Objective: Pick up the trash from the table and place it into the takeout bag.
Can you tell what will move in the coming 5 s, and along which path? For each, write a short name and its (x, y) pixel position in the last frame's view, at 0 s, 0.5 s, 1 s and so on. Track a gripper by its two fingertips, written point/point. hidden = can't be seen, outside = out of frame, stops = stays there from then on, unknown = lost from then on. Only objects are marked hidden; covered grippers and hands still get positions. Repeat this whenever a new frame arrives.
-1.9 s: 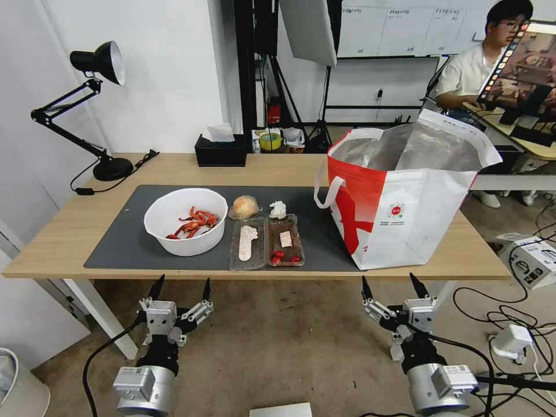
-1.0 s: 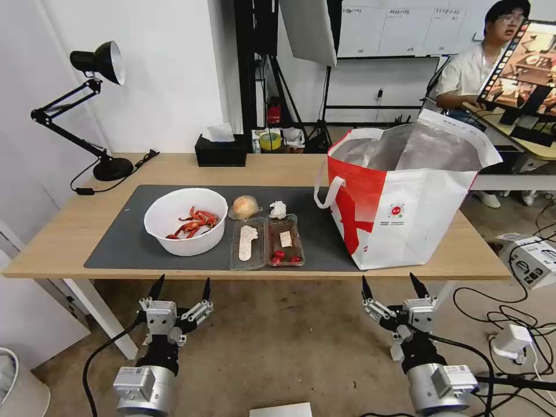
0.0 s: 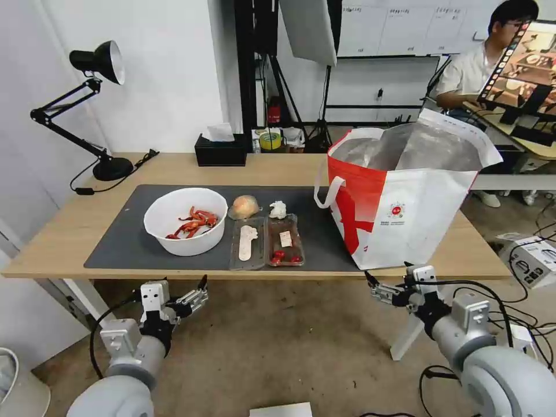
robot's left gripper: (165, 280)/(206, 276) (171, 281)/(211, 276) (182, 286)/(217, 272) (214, 287)/(236, 262) (232, 285)/(252, 258) (241, 282)/(259, 254) (249, 284)/(267, 257) (248, 280)/(264, 252) (255, 276)/(270, 248) (258, 275)/(273, 247) (259, 272)/(273, 244)
robot's right gripper: (406, 265)/(366, 274) (402, 264)/(362, 273) (398, 264)/(359, 274) (398, 264)/(359, 273) (398, 264)/(359, 274) (397, 263)/(358, 273) (387, 267)/(349, 277) stops

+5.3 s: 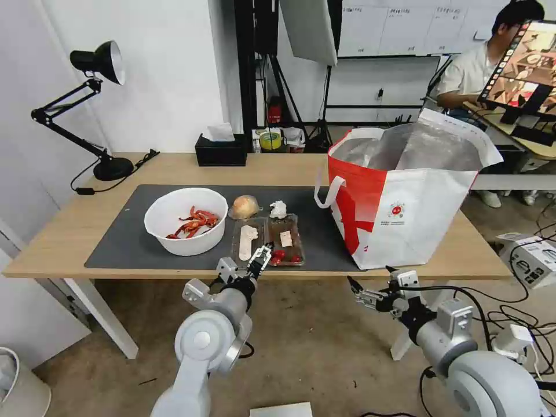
clear plastic clamshell food container: (267, 242) (267, 242) (267, 242) (269, 241) (272, 240) (275, 239) (278, 239) (282, 238) stops
robot's left gripper: (259, 271)/(273, 242) (255, 271)/(269, 241) (253, 268)/(266, 238) (251, 261)/(264, 232) (246, 253)/(259, 224) (245, 245)/(257, 216) (250, 242)/(261, 213) (265, 241)/(277, 211) (271, 237)/(287, 209) (262, 219)/(285, 214) (276, 230)/(276, 231)
robot's right gripper: (387, 269)/(349, 279) (387, 272)/(349, 282) (387, 274)/(348, 284) (385, 275)/(346, 284) (386, 276)/(348, 286) (388, 276)/(349, 286) (389, 276)/(350, 286) (397, 279)/(357, 289) (402, 283)/(360, 292) (400, 282)/(359, 291) (395, 277)/(355, 287)

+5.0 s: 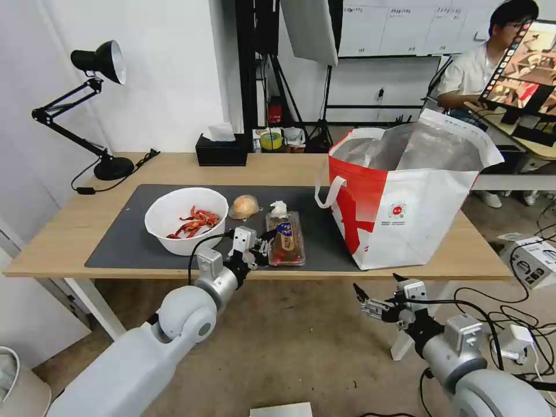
robot's left gripper: (276, 230)/(276, 231) (285, 238)/(285, 238) (287, 244)/(287, 244) (279, 246)/(280, 246) (277, 245)/(277, 245) (278, 246)/(278, 246) stops
robot's right gripper: (395, 277)/(355, 287) (394, 277)/(355, 286) (380, 272)/(344, 280) (360, 255)/(330, 256) (346, 244)/(322, 236) (330, 238)/(310, 225) (321, 235)/(300, 219) (312, 236)/(291, 221) (308, 237)/(285, 222) (300, 236)/(276, 222) (297, 236)/(272, 223)

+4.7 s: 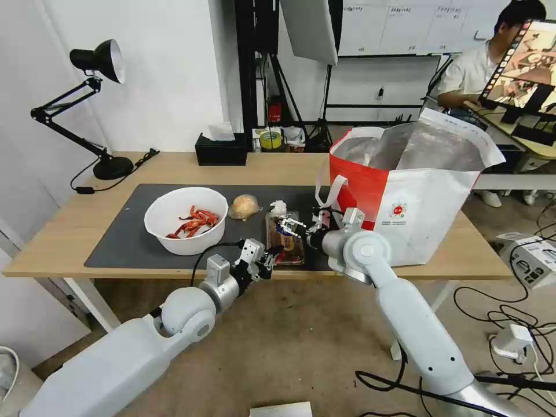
clear plastic clamshell food container: (284, 238) (283, 238) (282, 239) (280, 239) (277, 240) (276, 238) (276, 233) (280, 215) (303, 163) (379, 114) (437, 101)
robot's left gripper: (283, 247)/(283, 247) (282, 247)/(282, 247) (281, 247)/(282, 247) (281, 247)/(281, 248) (280, 246)/(281, 246) (260, 247)/(260, 247) (242, 243)/(245, 244) (219, 247)/(242, 256) (194, 255)/(231, 266) (200, 263)/(237, 273) (214, 261)/(249, 272)
robot's right gripper: (301, 236)/(276, 222) (294, 237)/(270, 224) (291, 240)/(265, 227) (287, 241)/(270, 233) (283, 242)/(280, 241) (278, 235)/(278, 235) (275, 228)/(275, 228) (285, 207)/(285, 207) (308, 152)/(307, 152) (396, 102)/(396, 101) (446, 97)/(446, 97)

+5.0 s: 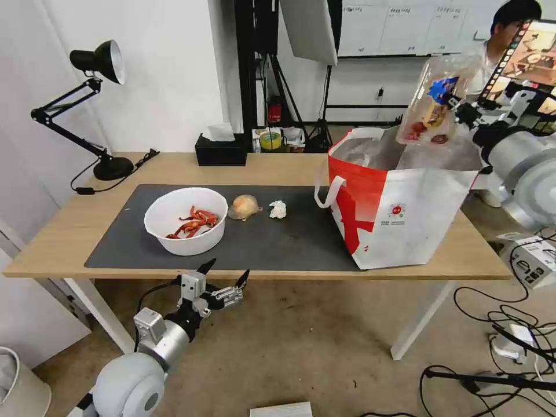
clear plastic clamshell food container: (437, 101) (420, 129) (405, 148) hidden hidden hidden hidden hidden hidden hidden hidden
robot's left gripper: (214, 261)/(249, 272) (218, 260)/(253, 271) (223, 263)/(258, 274) (224, 262)/(258, 274) (214, 255)/(249, 267) (204, 253)/(240, 265) (193, 254)/(229, 265) (178, 256)/(214, 266) (169, 261)/(206, 270) (154, 271)/(192, 276) (153, 275)/(192, 280)
robot's right gripper: (446, 97)/(446, 97) (428, 124)/(428, 124) (414, 142)/(413, 142) (413, 147)/(406, 141) (416, 143)/(392, 128) (389, 134)/(353, 147) (363, 190)/(331, 209) (358, 228)/(325, 242) (364, 252)/(330, 262) (367, 266)/(332, 272) (367, 270)/(332, 274)

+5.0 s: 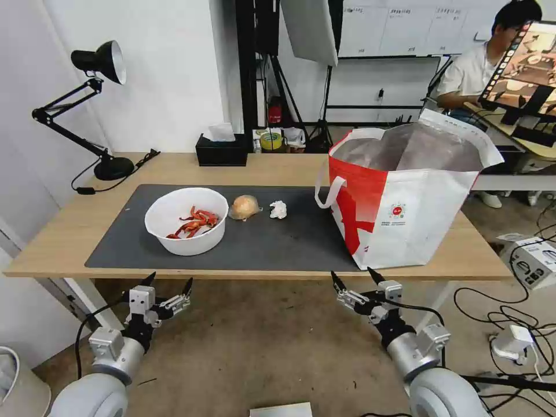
robot's left gripper: (153, 275)/(192, 280) (154, 276)/(192, 281) (156, 274)/(195, 280) (158, 276)/(196, 281) (156, 277)/(194, 281) (154, 282)/(192, 286) (154, 283)/(192, 286) (151, 283)/(190, 286) (152, 284)/(191, 287) (153, 286)/(192, 289) (152, 288)/(191, 292)
robot's right gripper: (367, 270)/(332, 274) (361, 271)/(327, 276) (342, 257)/(308, 265) (317, 237)/(283, 246) (310, 217)/(278, 222) (306, 211)/(275, 213) (299, 205)/(268, 207) (296, 206)/(266, 210) stops

